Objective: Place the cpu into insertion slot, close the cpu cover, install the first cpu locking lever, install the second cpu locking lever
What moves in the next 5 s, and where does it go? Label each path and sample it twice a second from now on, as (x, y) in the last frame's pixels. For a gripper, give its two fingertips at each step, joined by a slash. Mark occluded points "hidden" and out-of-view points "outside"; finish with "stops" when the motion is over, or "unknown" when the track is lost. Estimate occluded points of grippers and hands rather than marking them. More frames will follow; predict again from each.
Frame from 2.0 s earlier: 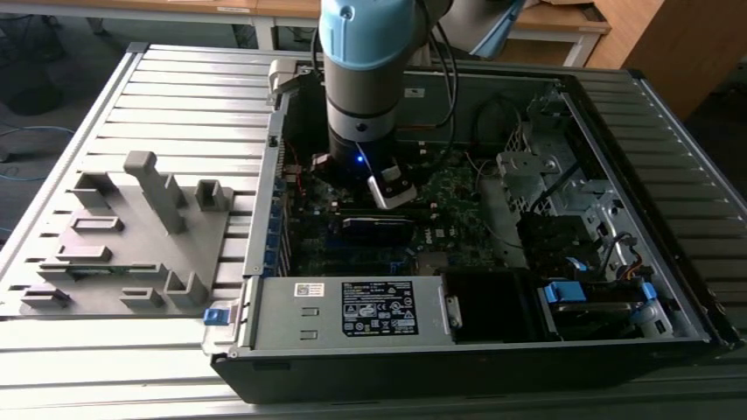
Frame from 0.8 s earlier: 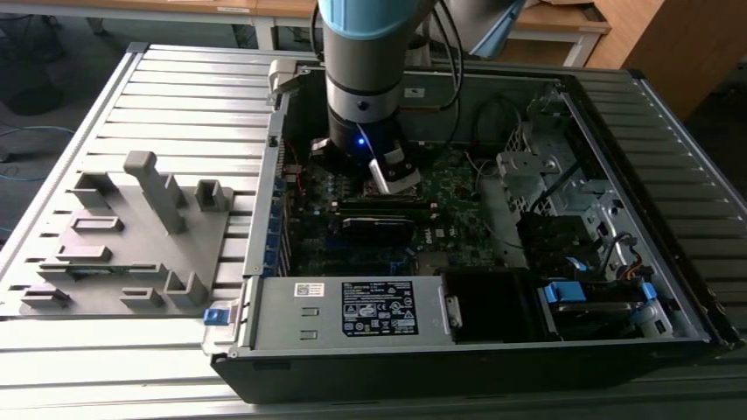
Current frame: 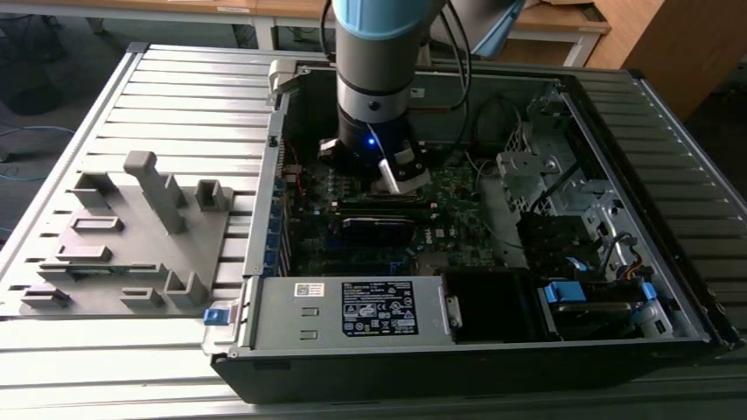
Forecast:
gripper: (371, 189)/(371, 189) (379, 189)/(379, 189) (383, 190)/(383, 190) (383, 187)/(383, 187) (383, 182)/(382, 182) (383, 178)/(382, 178) (387, 174)/(387, 174) (393, 175)/(393, 175) stops

